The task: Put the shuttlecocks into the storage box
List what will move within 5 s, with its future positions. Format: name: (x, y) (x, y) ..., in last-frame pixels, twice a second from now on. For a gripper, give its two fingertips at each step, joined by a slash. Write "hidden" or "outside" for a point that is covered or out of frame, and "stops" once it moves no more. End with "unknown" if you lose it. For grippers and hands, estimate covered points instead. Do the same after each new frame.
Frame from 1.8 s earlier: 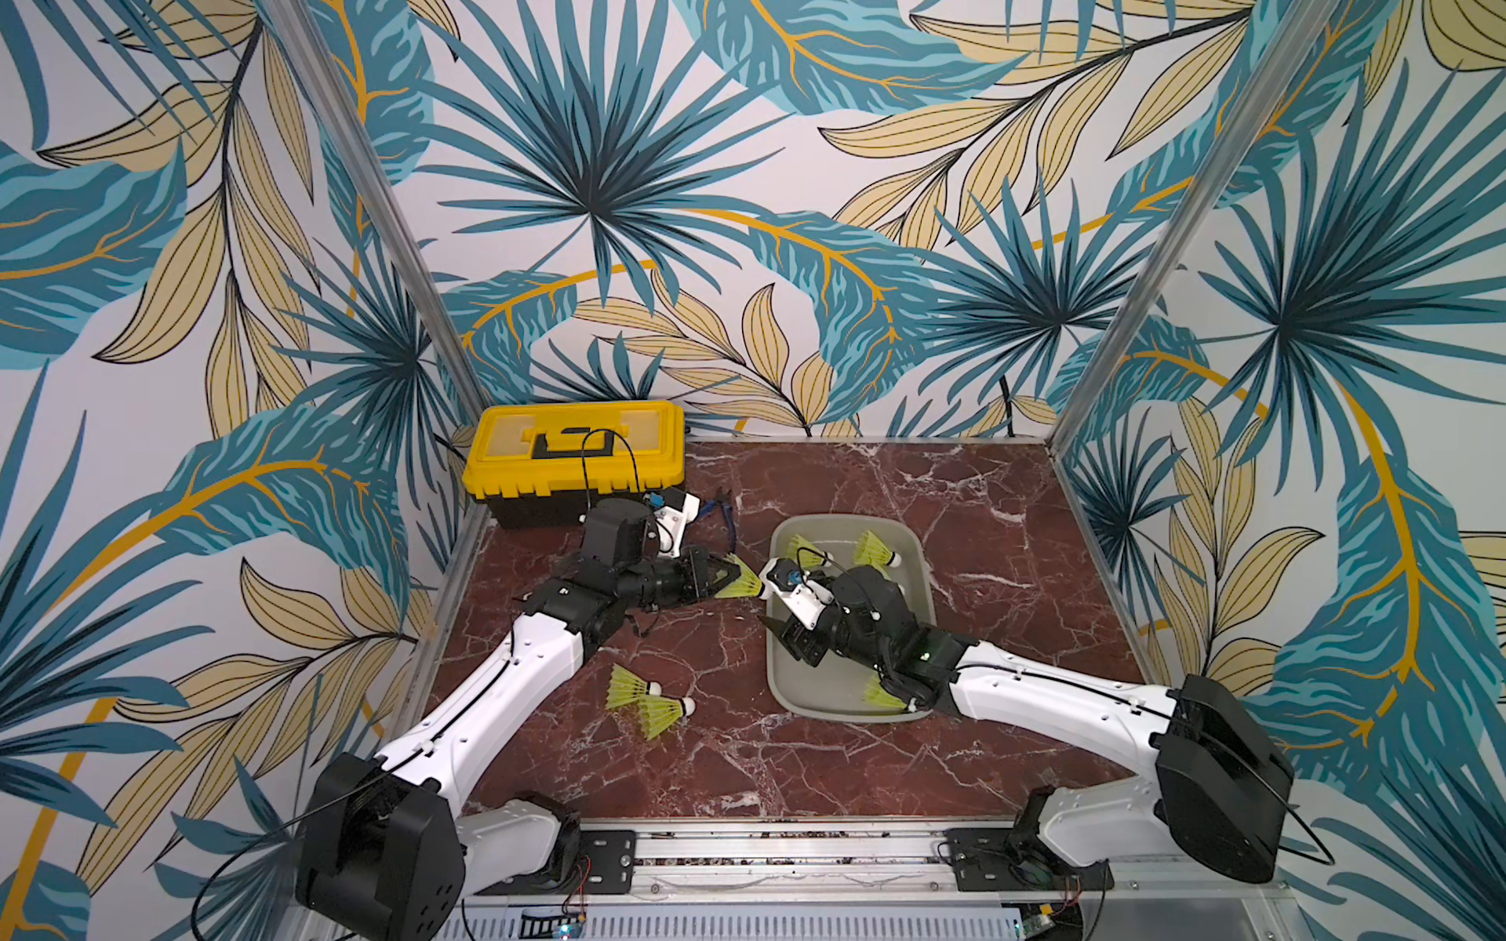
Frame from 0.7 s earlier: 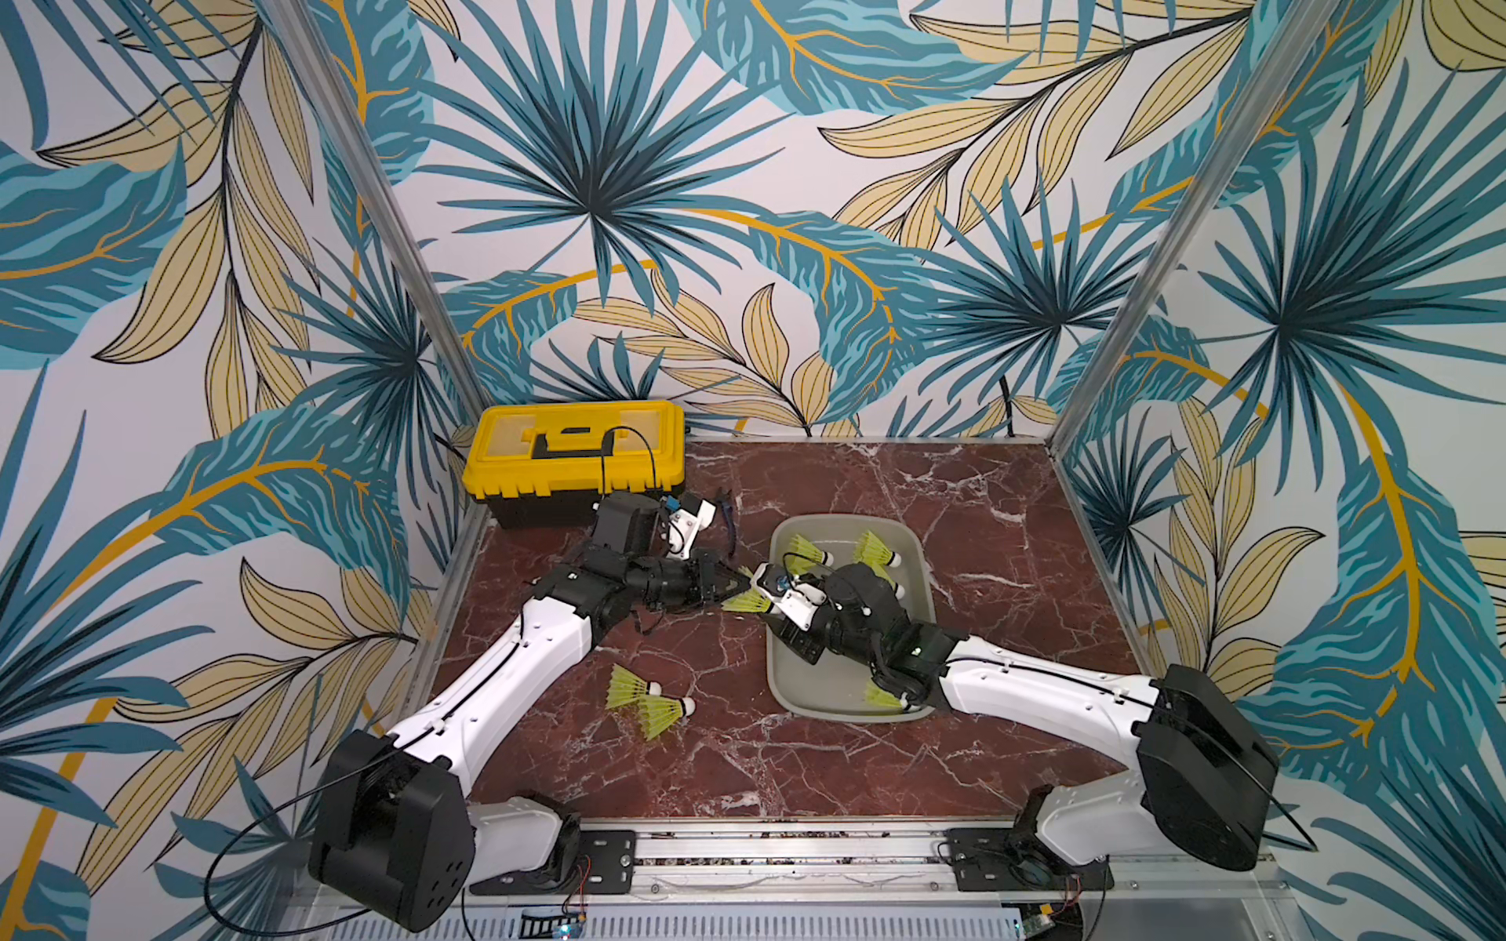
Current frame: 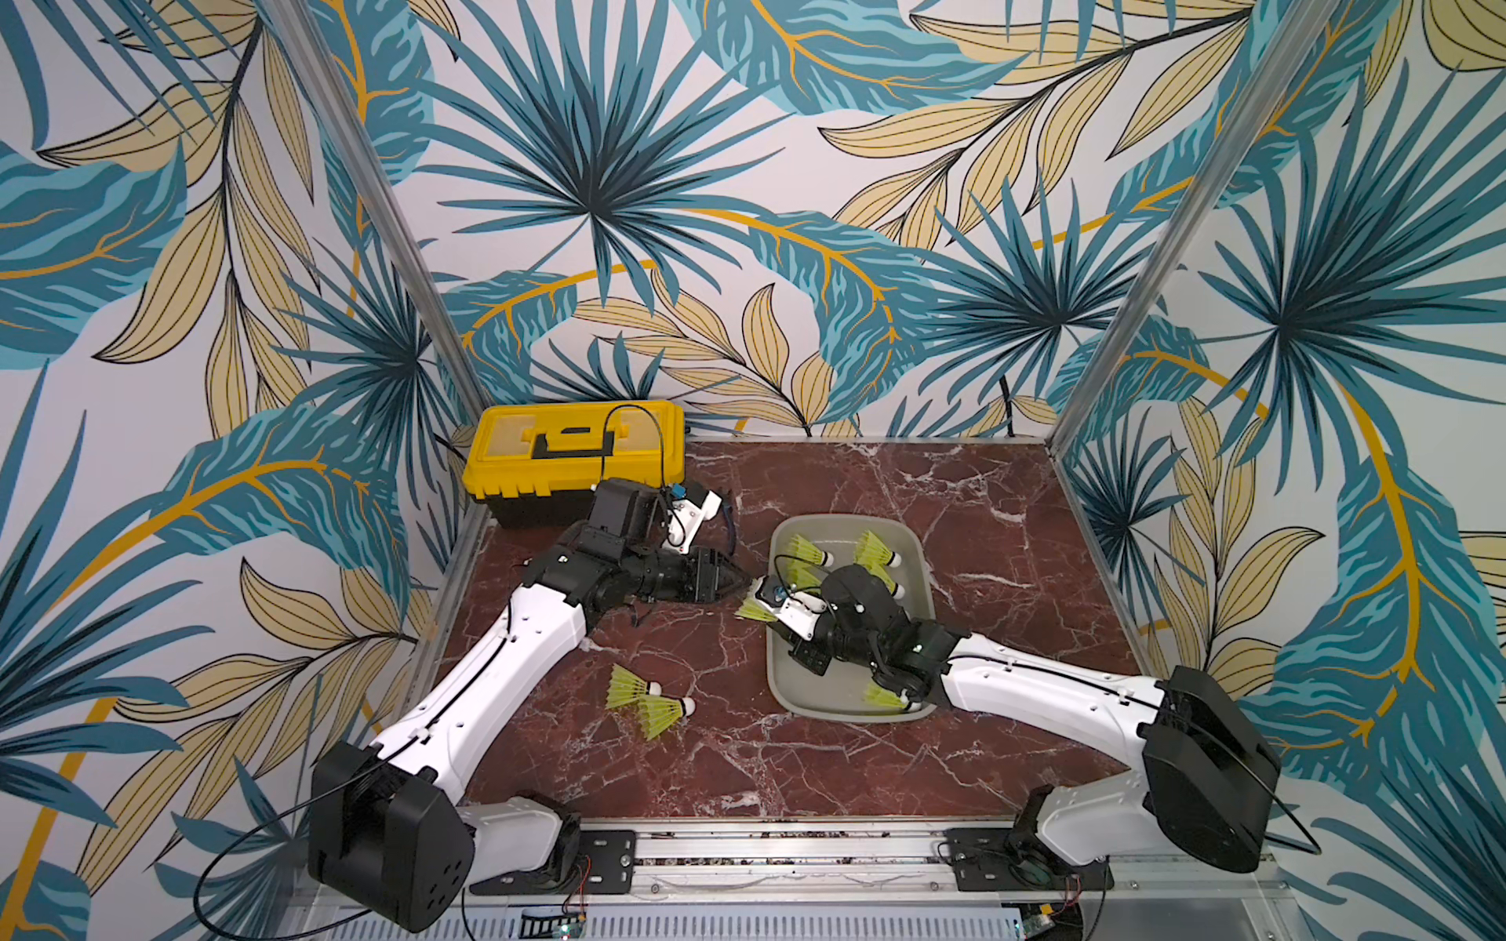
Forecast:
yellow shuttlecock: (760, 607) (758, 612) (758, 612) (781, 580) (806, 582) (821, 608) (820, 619) stops
left gripper: (751, 579)/(746, 588) (748, 595)/(744, 605) (751, 593)/(746, 602) (773, 566)/(768, 575) (801, 571)/(796, 580) (821, 597)/(815, 606) (823, 608)/(816, 617) (818, 609)/(811, 618) stops
right gripper: (769, 602)/(769, 621) (769, 605)/(767, 626) (769, 605)/(767, 626) (810, 595)/(799, 622) (863, 593)/(843, 620) (889, 597)/(865, 620) stops

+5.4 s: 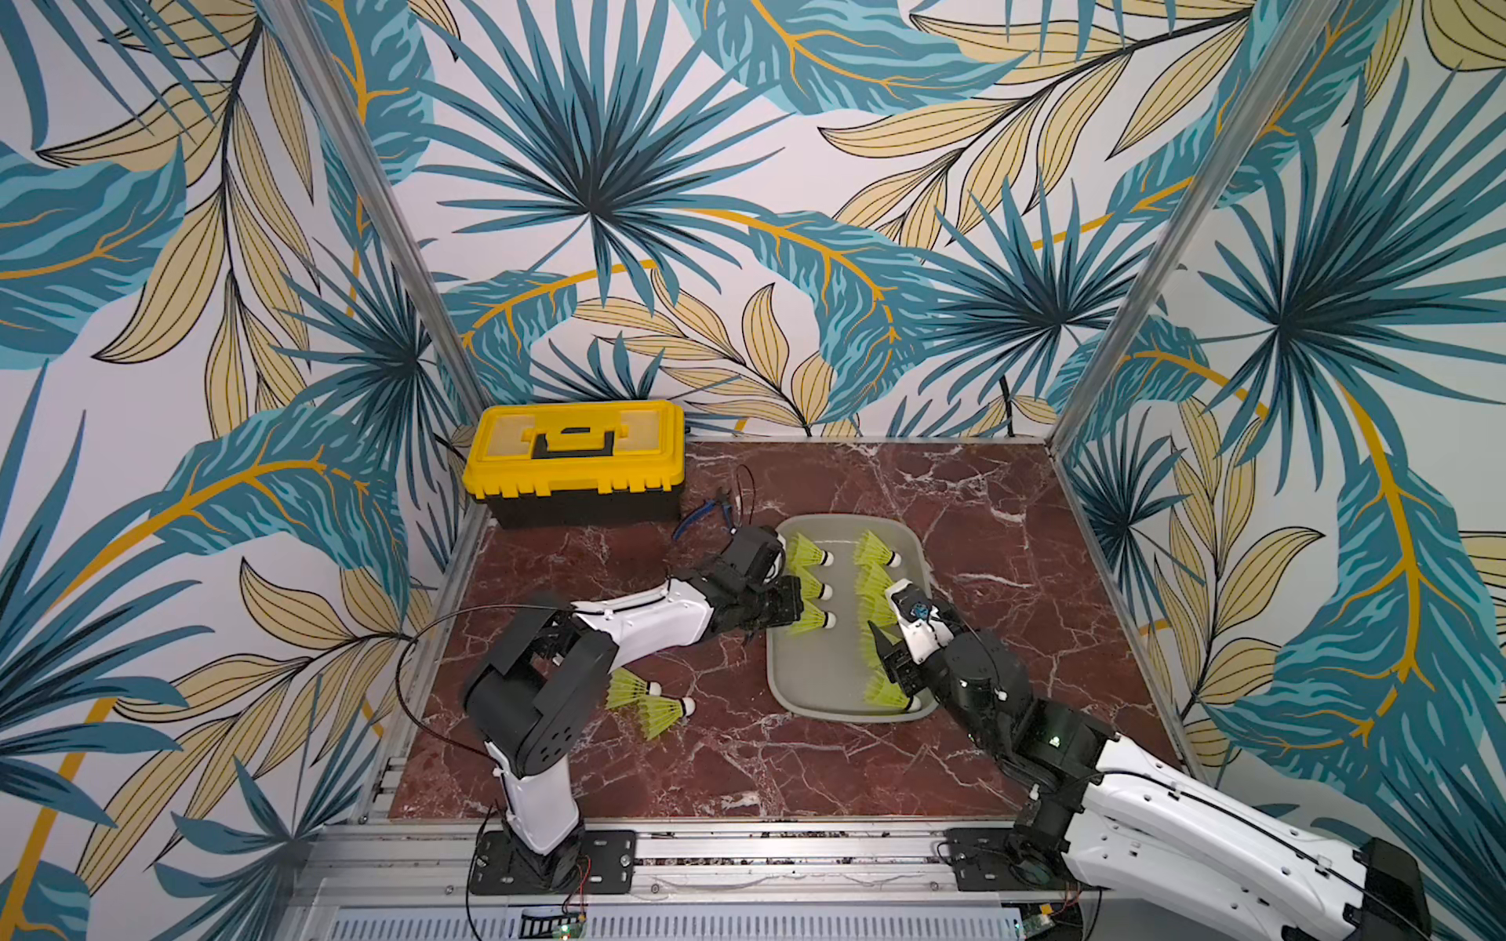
yellow shuttlecock: (666, 713) (666, 713) (666, 713) (666, 713) (666, 713) (666, 713) (666, 713) (667, 712) (678, 698) (718, 649) (758, 607)
left gripper: (805, 607)/(800, 616) (806, 601)/(799, 618) (807, 596)/(798, 617) (794, 582)/(785, 606) (754, 588)/(744, 616) (703, 639)/(686, 669) (673, 681)/(652, 710) (673, 703)/(654, 725) (680, 692)/(671, 705) (715, 638)/(708, 656) (753, 593)/(746, 609)
right gripper: (889, 598)/(868, 623) (889, 598)/(868, 623) (889, 598)/(868, 623) (889, 598)/(868, 623) (888, 598)/(867, 623) (884, 598)/(863, 623) (882, 598)/(861, 623) (882, 598)/(861, 623) (878, 598)/(858, 625) (859, 602)/(840, 633) (814, 602)/(800, 633)

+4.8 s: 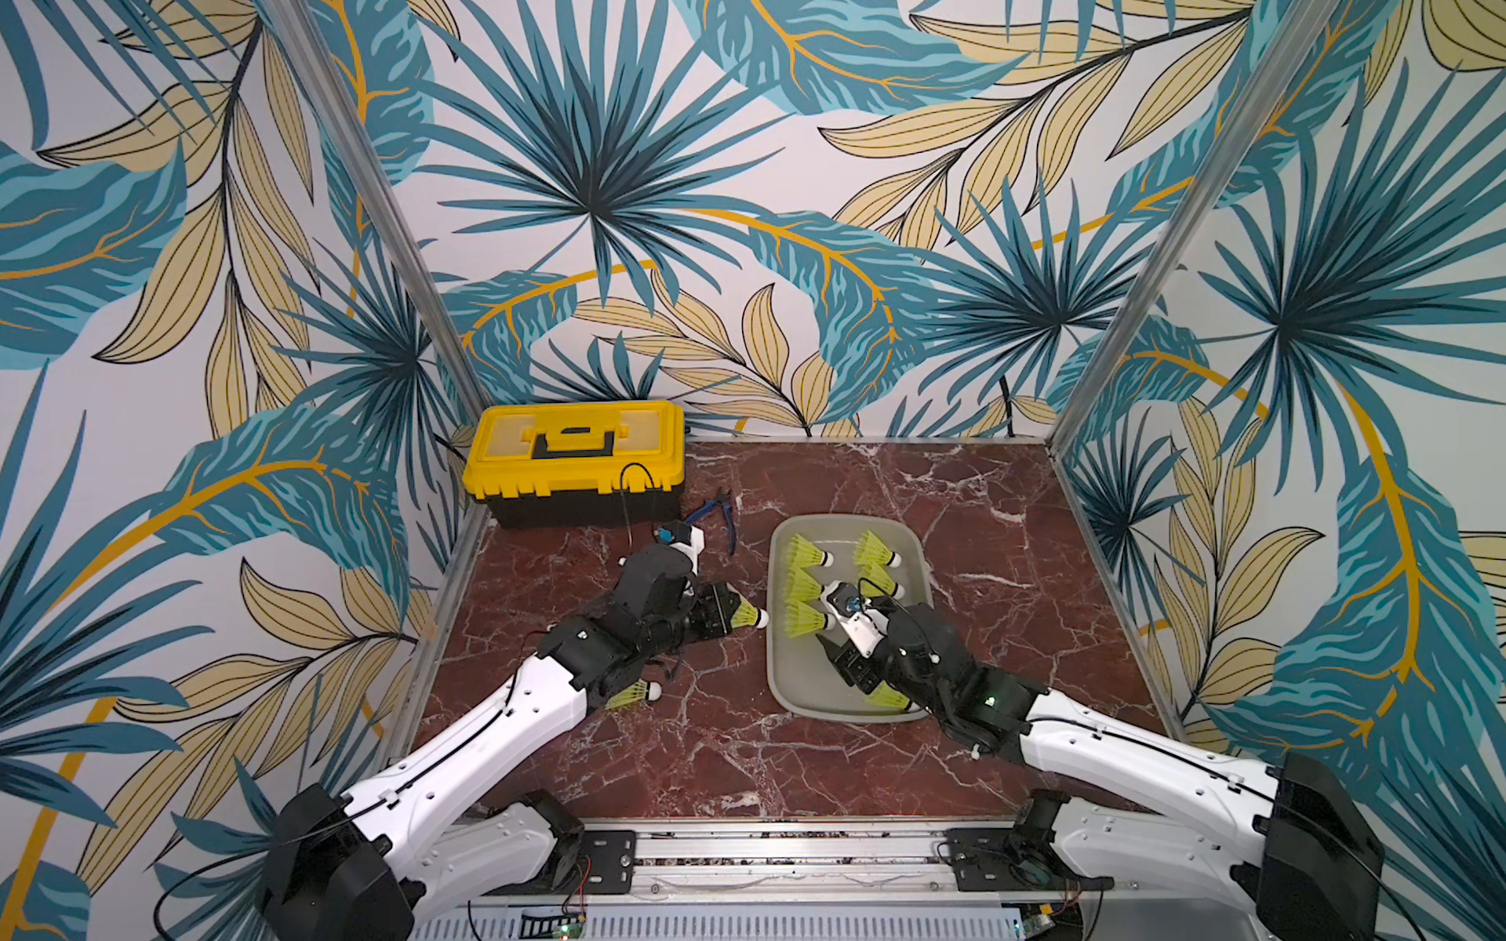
yellow shuttlecock: (744, 614) (770, 606) (780, 605) (780, 608) (778, 613) (776, 619) (779, 623) (779, 612) (802, 586) (828, 618) (827, 645)
left gripper: (739, 600)/(732, 619) (766, 591)/(759, 605) (778, 588)/(771, 599) (781, 588)/(773, 601) (780, 593)/(771, 606) (779, 598)/(769, 612) (774, 612)/(767, 623) (781, 595)/(774, 607) (798, 574)/(793, 583) (827, 607)/(820, 616) (830, 636)/(823, 645)
right gripper: (831, 607)/(817, 638) (803, 602)/(789, 631) (793, 604)/(780, 630) (790, 607)/(780, 633) (788, 612)/(782, 636) (786, 616)/(784, 640) (786, 616)/(784, 640) (791, 612)/(781, 645) (854, 605)/(835, 633) (888, 598)/(865, 620) (892, 600)/(868, 623)

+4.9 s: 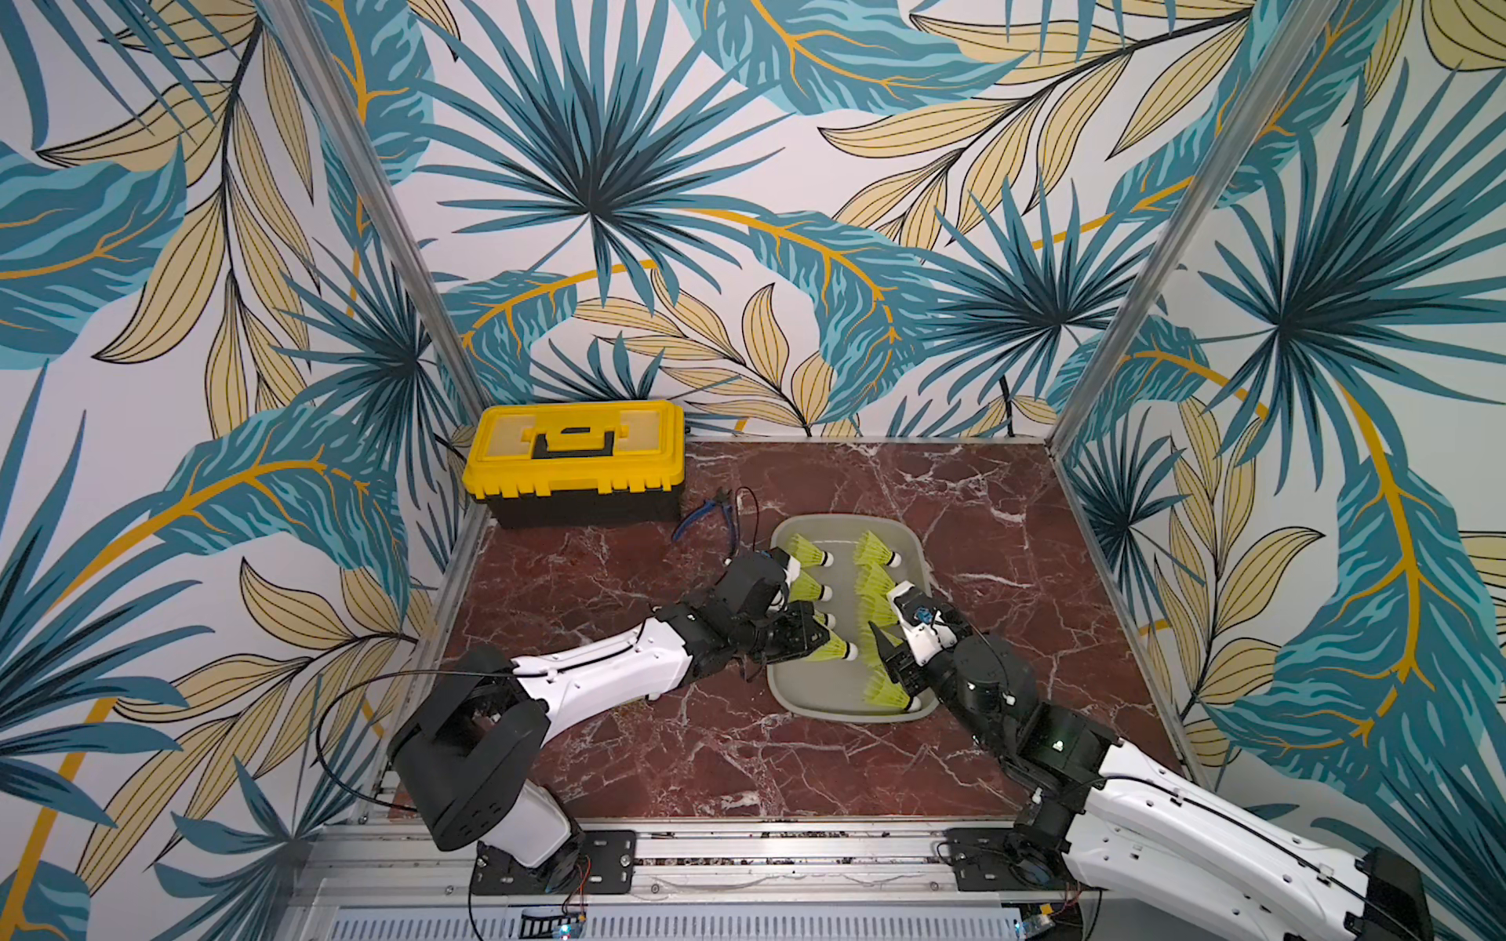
left gripper: (831, 635)/(824, 645) (826, 638)/(819, 647) (818, 640)/(811, 650) (812, 645)/(805, 654) (809, 644)/(802, 654) (809, 642)/(800, 657) (807, 637)/(796, 659) (795, 621)/(786, 649) (708, 612)/(694, 640) (650, 661)/(621, 692) (638, 682)/(612, 708)

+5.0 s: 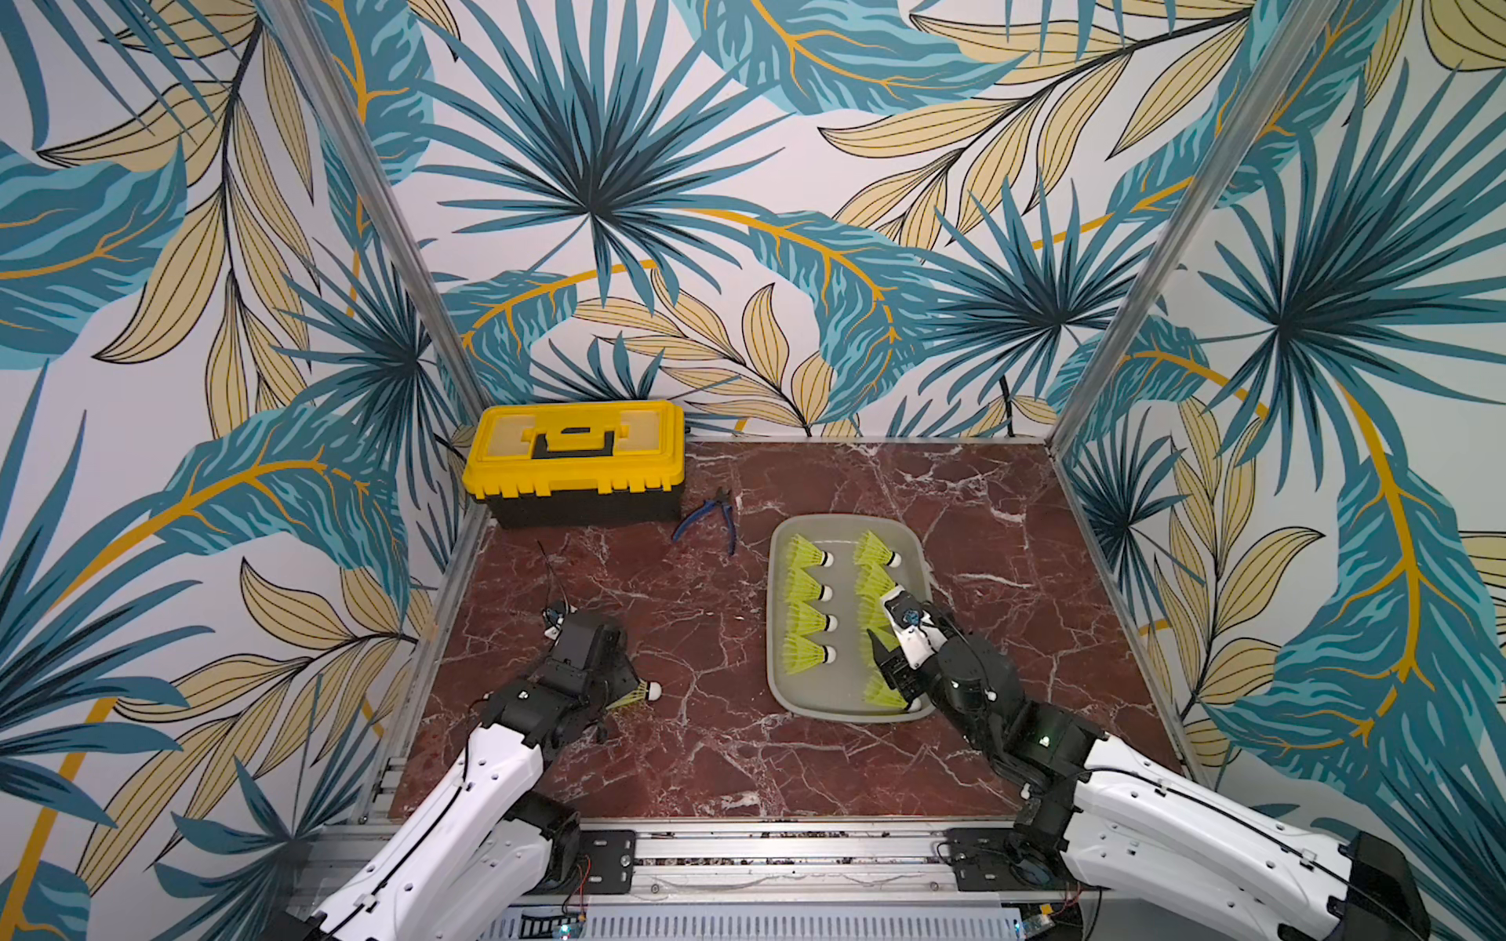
yellow shuttlecock: (631, 689) (634, 690) (649, 686) (679, 659) (725, 612) (737, 602) (741, 602) (742, 602) (747, 605) (752, 609) (755, 614)
left gripper: (638, 682)/(612, 708) (640, 686)/(621, 703) (647, 678)/(635, 691) (672, 647)/(663, 659) (718, 593)/(708, 607) (730, 581)/(720, 595) (734, 581)/(725, 595) (737, 581)/(728, 595) (744, 584)/(734, 598) (751, 589)/(742, 601) (755, 605)/(748, 614)
right gripper: (887, 602)/(866, 628) (885, 602)/(866, 628) (881, 604)/(861, 631) (851, 607)/(831, 637) (788, 607)/(774, 640) (767, 609)/(755, 642) (762, 605)/(751, 630) (762, 607)/(755, 626) (765, 609)/(759, 627) (771, 611)/(766, 630) (774, 614)/(769, 635)

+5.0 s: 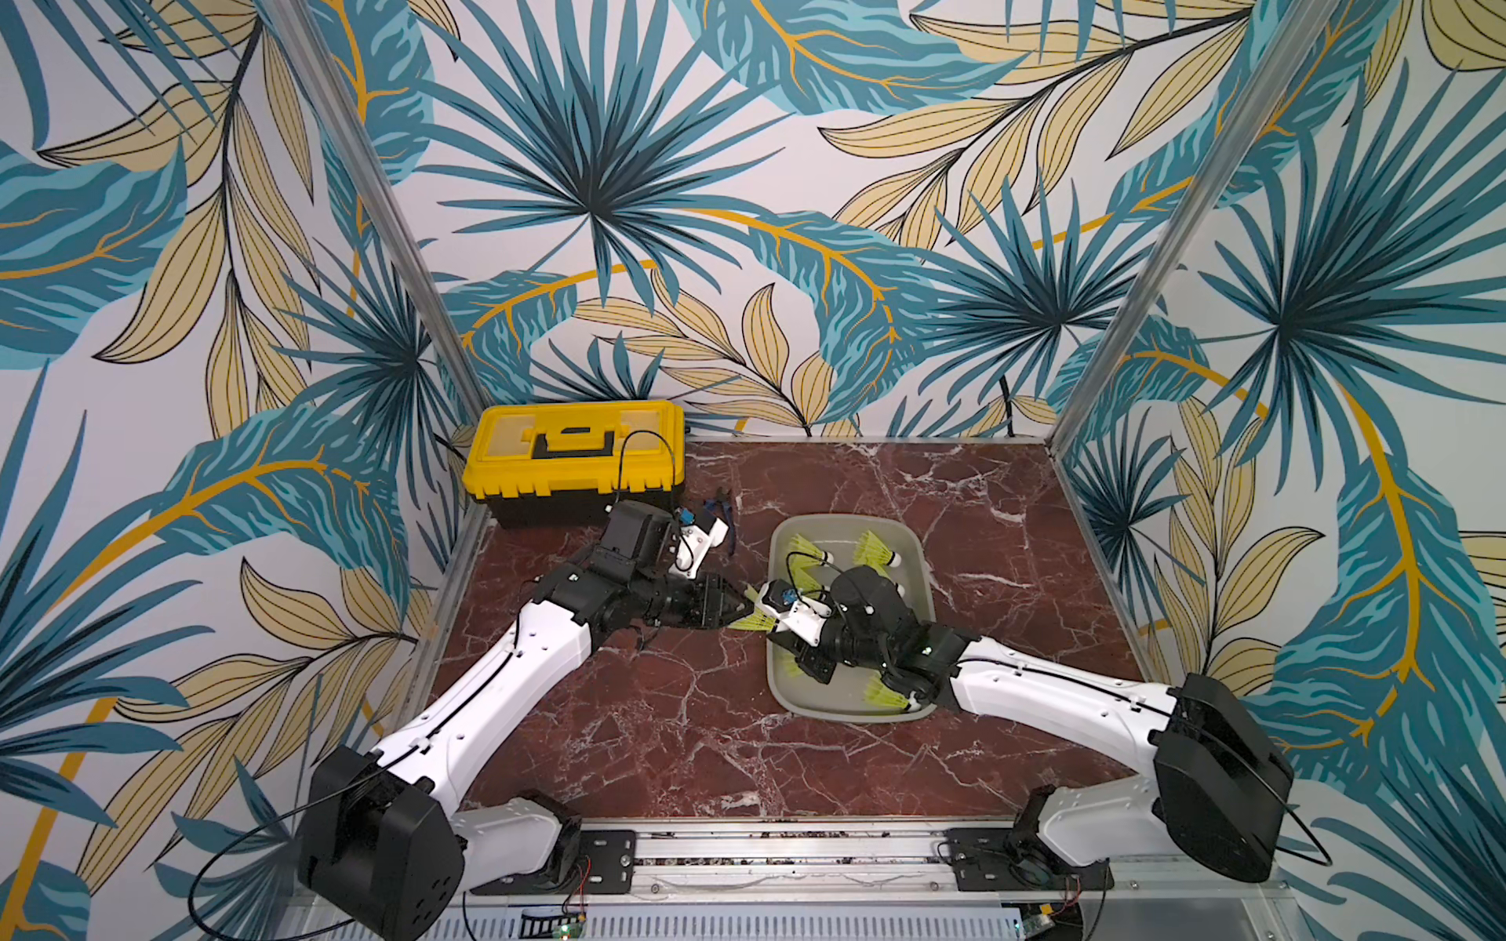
yellow shuttlecock: (755, 614) (759, 610) (777, 593) (797, 613) (819, 652) (826, 675) (826, 680) (820, 684) stops
left gripper: (755, 605)/(748, 614) (759, 597)/(752, 606) (771, 584)/(767, 593) (791, 604)/(785, 613) (814, 642)/(807, 652) (821, 663)/(814, 673) (826, 668)/(819, 678) (820, 673)/(813, 682) (814, 678)/(807, 687) (809, 681)/(802, 691) (809, 680)/(798, 696)
right gripper: (774, 614)/(769, 635) (776, 608)/(768, 639) (819, 607)/(804, 638) (873, 603)/(853, 629) (901, 600)/(878, 621) stops

